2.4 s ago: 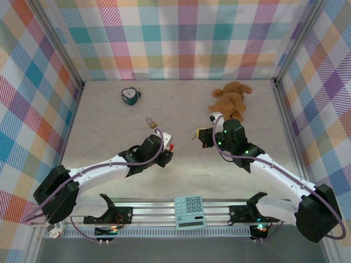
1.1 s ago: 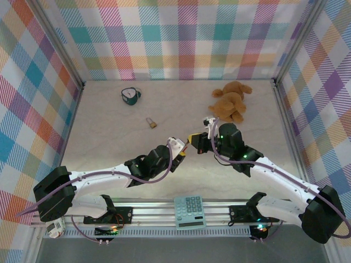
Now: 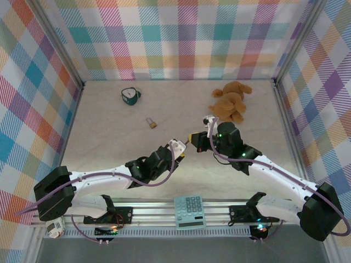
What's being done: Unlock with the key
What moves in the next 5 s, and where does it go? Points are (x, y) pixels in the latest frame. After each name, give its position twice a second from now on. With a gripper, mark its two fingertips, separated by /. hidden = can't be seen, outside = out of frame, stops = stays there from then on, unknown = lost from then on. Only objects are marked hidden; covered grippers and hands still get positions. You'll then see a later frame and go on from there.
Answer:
small metal key: (188, 142) (187, 142) (187, 141) (187, 141) (188, 141) (187, 142) (186, 142) (185, 143) (184, 143) (183, 144) (181, 145)
robot's right gripper: (190, 136)/(190, 136) (189, 136)/(189, 136) (188, 136)/(188, 136) (188, 135)/(189, 135) (189, 135)/(189, 135) (189, 135)/(189, 135) (187, 136)/(187, 136) (186, 138)/(186, 138) (184, 138)/(184, 138) (182, 140)/(182, 140) (180, 140)/(180, 140)

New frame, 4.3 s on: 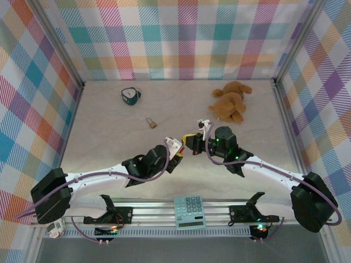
robot's right gripper: (183, 139)/(183, 139) (180, 141)/(180, 141) (178, 142)/(179, 142) (178, 144)/(179, 143) (178, 144)/(180, 143) (179, 142)/(185, 140) (183, 138)/(191, 135) (186, 132)/(194, 131) (183, 140)/(190, 138) (186, 137)/(193, 136) (185, 136)/(192, 134)

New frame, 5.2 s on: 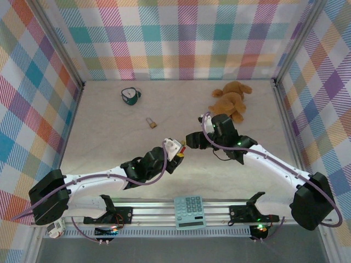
red padlock: (182, 151) (181, 148) (175, 140) (174, 141) (176, 145) (176, 148) (177, 151) stops
small metal key: (184, 144) (184, 142) (182, 135) (183, 139) (185, 144) (185, 148) (186, 151) (187, 152) stops
robot's left gripper: (176, 149)/(182, 153) (176, 148)/(182, 153) (171, 140)/(176, 145) (170, 140)/(174, 145) (172, 144)/(175, 149) (173, 146)/(175, 151) (174, 148)/(176, 152) (175, 149)/(177, 154) stops
robot's right gripper: (185, 140)/(193, 138) (187, 143)/(195, 141) (195, 133)/(202, 132) (192, 133)/(198, 133) (191, 137)/(197, 137) (191, 139)/(196, 139) (190, 142)/(195, 141) (188, 147)/(193, 146) (186, 153)/(191, 151) (186, 154)/(191, 152) (188, 151)/(190, 150)

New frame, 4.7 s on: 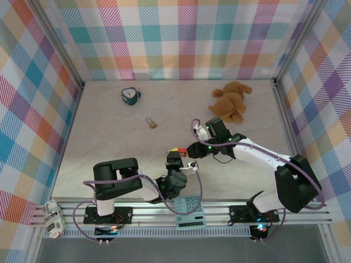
red padlock: (179, 152) (179, 153) (179, 153) (180, 152) (181, 150) (184, 148) (185, 147) (185, 146) (185, 146) (185, 144) (183, 139)
small metal key: (188, 153) (188, 153) (189, 154) (189, 153) (190, 151) (193, 149) (195, 148) (195, 147) hidden hidden hidden
robot's left gripper: (176, 149)/(178, 153) (176, 150)/(178, 153) (177, 150)/(178, 154) (177, 150)/(178, 153) (177, 149)/(179, 152) (181, 145)/(182, 149) (183, 143)/(184, 147) (183, 142)/(184, 146) (183, 143)/(185, 147) (183, 143)/(185, 146) (178, 142)/(184, 151)
robot's right gripper: (187, 153)/(191, 151) (187, 150)/(189, 150) (187, 149)/(190, 148) (188, 149)/(191, 148) (194, 137)/(202, 139) (191, 143)/(196, 150) (189, 145)/(192, 151) (188, 145)/(190, 149) (188, 142)/(190, 148) (188, 143)/(190, 147) (187, 134)/(189, 138)

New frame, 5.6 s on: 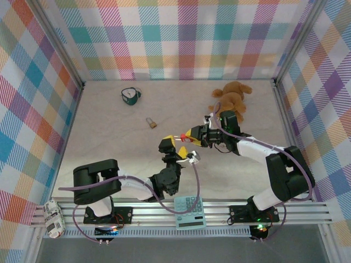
red padlock: (183, 138) (184, 139) (184, 140) (185, 141) (185, 144) (185, 145) (185, 145) (185, 144) (185, 144) (184, 146) (182, 149)
robot's left gripper: (172, 136)/(183, 147) (155, 135)/(173, 143) (132, 127)/(154, 132) (155, 138)/(170, 150) (167, 140)/(176, 150) (173, 144)/(175, 147) (175, 146)/(175, 146) (173, 145)/(174, 145) (172, 145)/(172, 145) (166, 140)/(172, 147) (164, 138)/(172, 148)
robot's right gripper: (187, 135)/(189, 139) (187, 136)/(190, 139) (187, 137)/(190, 141) (189, 138)/(192, 141) (189, 141)/(191, 143) stops

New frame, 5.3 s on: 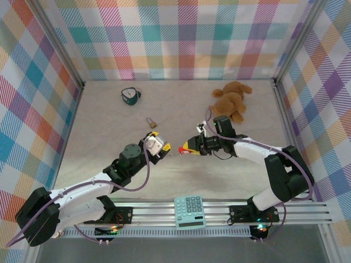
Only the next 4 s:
robot's left gripper: (159, 134)/(168, 143) (157, 134)/(167, 143) (171, 147)/(177, 157) (176, 149)/(180, 157) (178, 150)/(179, 154) (177, 151)/(178, 154) (175, 153)/(176, 156) stops
robot's right gripper: (185, 148)/(187, 150) (181, 150)/(184, 153) (181, 150)/(184, 152) (181, 149)/(184, 151) (180, 150)/(183, 152) (180, 150)/(183, 152) (182, 147)/(188, 148) (183, 158)/(188, 150) (180, 161)/(184, 153)

